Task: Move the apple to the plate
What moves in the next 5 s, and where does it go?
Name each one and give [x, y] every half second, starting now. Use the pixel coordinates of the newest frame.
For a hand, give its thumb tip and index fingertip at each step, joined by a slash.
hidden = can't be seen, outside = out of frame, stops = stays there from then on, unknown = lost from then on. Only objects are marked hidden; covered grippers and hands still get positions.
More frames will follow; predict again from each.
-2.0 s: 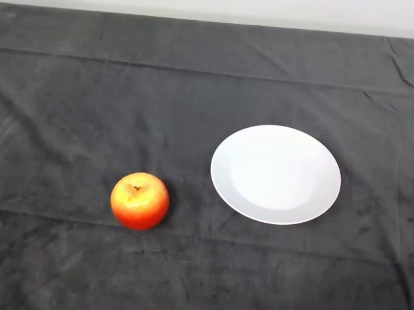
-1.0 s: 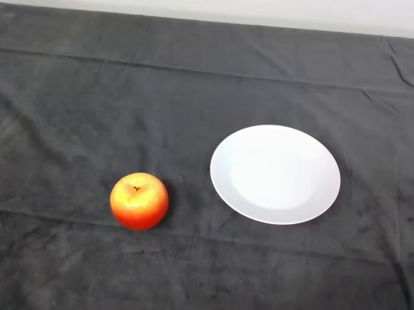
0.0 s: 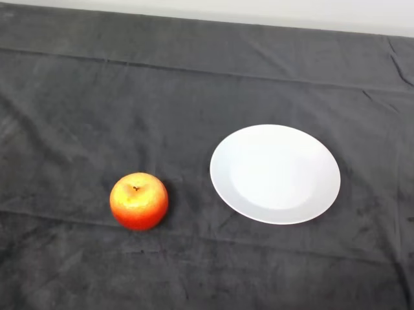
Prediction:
red and yellow apple: [139, 201] [139, 201] [139, 201] [139, 201] [149, 196] [152, 187] [156, 180] [155, 172] [171, 159] [209, 152] [246, 143]
black robot hand: outside outside [29, 191]/[0, 97] [108, 206]/[0, 101] [160, 216]/[71, 99] [185, 220]/[115, 100] [191, 204]/[169, 142] [188, 194]/[169, 136] [204, 185]/[186, 124] [237, 181]/[226, 116] [272, 175]/[267, 107]

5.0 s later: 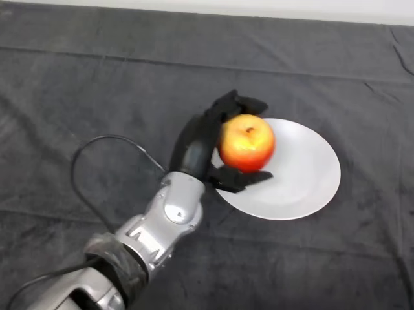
red and yellow apple: [246, 143] [274, 177] [280, 176] [281, 180] [278, 181] [279, 182] stops
black robot hand: [272, 175]/[267, 107] [296, 211]/[299, 143] [296, 227]/[292, 123] [282, 236]/[272, 110] [246, 203]/[222, 77] [175, 156]/[118, 24] [94, 166]/[0, 48] [18, 196]/[0, 94] outside outside outside

